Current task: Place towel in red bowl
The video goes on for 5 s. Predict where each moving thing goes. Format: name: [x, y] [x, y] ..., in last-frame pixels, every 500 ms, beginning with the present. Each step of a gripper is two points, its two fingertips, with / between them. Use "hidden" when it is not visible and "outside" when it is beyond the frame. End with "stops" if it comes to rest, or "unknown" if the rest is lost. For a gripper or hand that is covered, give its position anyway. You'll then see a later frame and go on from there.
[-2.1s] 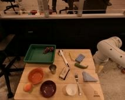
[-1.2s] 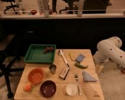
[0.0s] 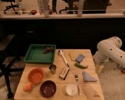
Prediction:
blue-grey folded towel: [88, 78] [88, 78] [88, 78] [88, 78] [88, 78] [88, 78] [88, 77] [87, 76] [88, 75] [87, 73] [85, 70]
robot's right gripper: [97, 73]/[93, 59] [96, 75]/[93, 61] [95, 77]/[93, 63] [94, 79]/[93, 66] [93, 82]/[92, 68] [92, 83]/[91, 70] [91, 81]/[90, 71] [91, 77]/[90, 76] [91, 76]/[91, 75] [93, 75]/[92, 74] [90, 70]/[90, 70]

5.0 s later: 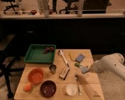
blue-grey folded towel: [85, 70] [83, 69] [83, 69] [78, 67] [71, 65] [63, 66] [55, 67] [52, 68] [51, 68] [45, 68] [39, 70]
robot's right gripper: [90, 70]/[90, 70] [88, 69]/[87, 68] [88, 69]/[87, 68] [84, 68]/[84, 67] [77, 65]/[76, 64] [69, 65]/[69, 65] [61, 66]/[61, 65] [56, 67]/[56, 66] [56, 67]/[56, 66] [52, 67]/[52, 66] [41, 67]/[40, 66]

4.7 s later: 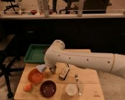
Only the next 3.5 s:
blue-grey folded towel: [42, 68] [38, 71] [33, 74] [30, 76] [30, 76] [31, 76] [31, 76] [35, 78]
robot's right gripper: [47, 66]/[47, 65] [38, 67]/[38, 67] [36, 71]/[36, 71] [35, 73]/[34, 72] [34, 73]/[33, 73] [35, 73]/[34, 72] [37, 76]/[32, 70] [39, 77]/[31, 68]

